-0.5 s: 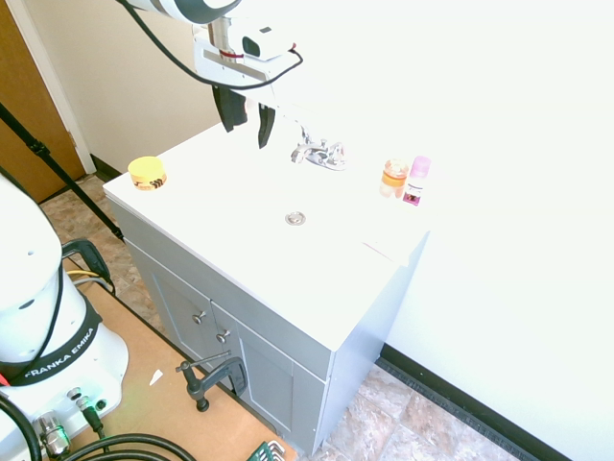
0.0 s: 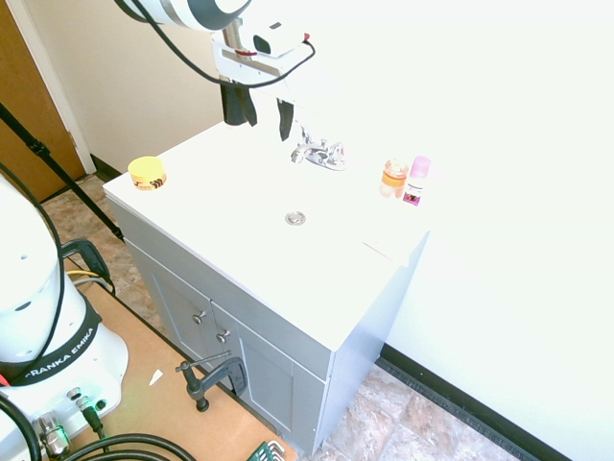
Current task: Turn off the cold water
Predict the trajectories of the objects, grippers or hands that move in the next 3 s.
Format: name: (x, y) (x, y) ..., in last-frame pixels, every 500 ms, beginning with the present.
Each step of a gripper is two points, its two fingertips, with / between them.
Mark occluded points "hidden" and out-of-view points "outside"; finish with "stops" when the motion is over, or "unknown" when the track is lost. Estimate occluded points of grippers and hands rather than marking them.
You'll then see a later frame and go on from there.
gripper: (286, 129)/(258, 115) (335, 138)/(308, 128) (351, 141)/(325, 132) (356, 151)/(331, 143) (362, 154)/(337, 145) (374, 153)/(349, 144) (380, 152)/(355, 143)

